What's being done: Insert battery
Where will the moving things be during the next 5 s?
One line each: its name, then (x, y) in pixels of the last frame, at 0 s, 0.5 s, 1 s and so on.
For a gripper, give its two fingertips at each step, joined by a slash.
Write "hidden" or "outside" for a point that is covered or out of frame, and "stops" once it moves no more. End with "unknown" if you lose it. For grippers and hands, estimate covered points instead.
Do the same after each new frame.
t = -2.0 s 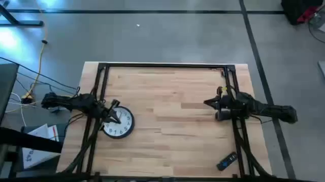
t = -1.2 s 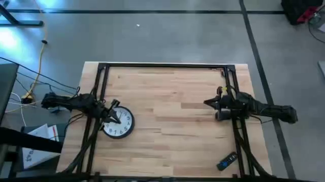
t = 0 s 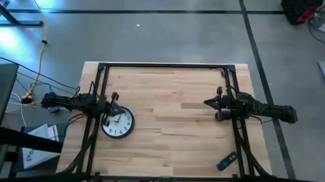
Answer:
round black wall clock: (118, 122) (118, 122) (118, 122) (118, 122) (123, 120) (133, 115) (139, 114) (141, 113) (147, 112) stops
left gripper: (125, 112)/(125, 111) (133, 104)/(134, 103) (124, 116)/(125, 114) (115, 127)/(116, 126) (114, 130)/(115, 128) (123, 119)/(124, 117) (126, 115)/(128, 112) (124, 120)/(127, 113) (131, 119)/(133, 112) (132, 119)/(134, 112) (133, 118)/(134, 109)
right gripper: (204, 103)/(204, 102) (204, 103)/(204, 102) (205, 103)/(205, 102) (206, 103)/(206, 102) (204, 104)/(204, 103) (194, 108)/(194, 107) (180, 115)/(180, 114) (167, 119)/(167, 117) (161, 119)/(162, 113) (159, 126)/(161, 113) (159, 127)/(163, 114)

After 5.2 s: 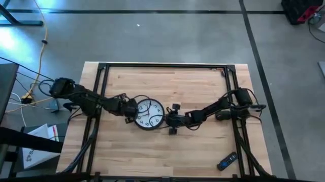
round black wall clock: (149, 114) (148, 114) (149, 114) (151, 115) (152, 115) (152, 115) (154, 115) (154, 116) stops
left gripper: (134, 117)/(135, 108) (134, 117)/(135, 107) (134, 117)/(135, 107) (136, 118)/(137, 107) (136, 118)/(137, 107) (137, 118)/(138, 108) (138, 118)/(139, 108) stops
right gripper: (159, 128)/(164, 115) (160, 126)/(164, 117) (162, 129)/(166, 118) (165, 128)/(164, 119) (164, 127)/(163, 118) (164, 127)/(162, 117) (164, 126)/(162, 116) (164, 129)/(162, 116) (164, 130)/(162, 117) stops

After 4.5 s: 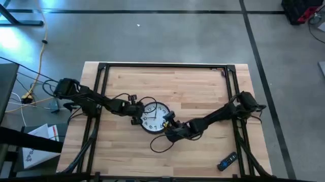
left gripper: (140, 119)/(141, 109) (140, 120)/(141, 109) (140, 120)/(141, 109) (139, 120)/(140, 109) (138, 120)/(140, 110) (138, 121)/(140, 110) stops

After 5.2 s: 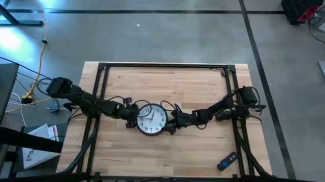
round black wall clock: (152, 119) (152, 119) (152, 118) (154, 119) (154, 118) (154, 117) (153, 113) (155, 104) (154, 100) stops
left gripper: (136, 123)/(138, 111) (136, 123)/(138, 111) (136, 123)/(138, 111) (138, 124)/(139, 113) (138, 124)/(140, 113) (139, 124)/(140, 113) (139, 124)/(140, 113) (139, 124)/(140, 113) (138, 116)/(137, 105) (138, 110)/(137, 99) (139, 105)/(138, 95)
right gripper: (162, 129)/(168, 119) (162, 124)/(169, 119) (164, 127)/(168, 116) (165, 130)/(169, 119) (164, 130)/(169, 120) (161, 128)/(170, 120) (162, 124)/(170, 121) (160, 115)/(169, 116) (159, 112)/(168, 109) (162, 112)/(169, 106) (167, 112)/(171, 104)

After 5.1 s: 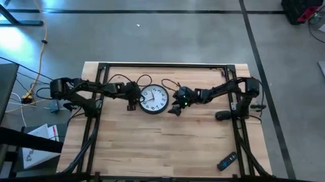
left gripper: (139, 104)/(139, 95) (140, 105)/(140, 95) (142, 106)/(142, 95) (143, 107)/(143, 96) (143, 108)/(142, 97) (143, 109)/(142, 98) (143, 109)/(142, 98) (143, 109)/(142, 98) (144, 109)/(142, 98) stops
right gripper: (168, 112)/(172, 104) (170, 109)/(173, 100) (173, 107)/(174, 96) (171, 108)/(172, 98) (167, 110)/(171, 100) (165, 111)/(171, 101) (164, 112)/(170, 102) (164, 111)/(169, 103) (160, 104)/(166, 105) (159, 98)/(164, 102) (160, 96)/(164, 99)

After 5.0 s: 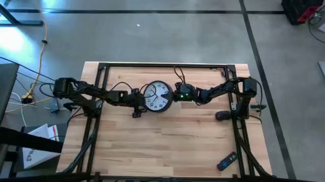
left gripper: (146, 110)/(144, 99) (147, 110)/(145, 99) (146, 109)/(144, 98) (143, 107)/(140, 96) (139, 103)/(136, 92) (136, 100)/(133, 89) (135, 97)/(131, 87) (135, 97)/(131, 86) (135, 97)/(131, 86) (135, 97)/(131, 87) (134, 100)/(130, 90)
right gripper: (160, 96)/(164, 99) (160, 95)/(163, 98) (160, 94)/(163, 97) (158, 94)/(160, 94) (156, 95)/(157, 93) (158, 97)/(158, 93) (159, 99)/(159, 96) (157, 102)/(157, 99) (156, 107)/(157, 102) (158, 111)/(160, 103) (167, 109)/(167, 102)

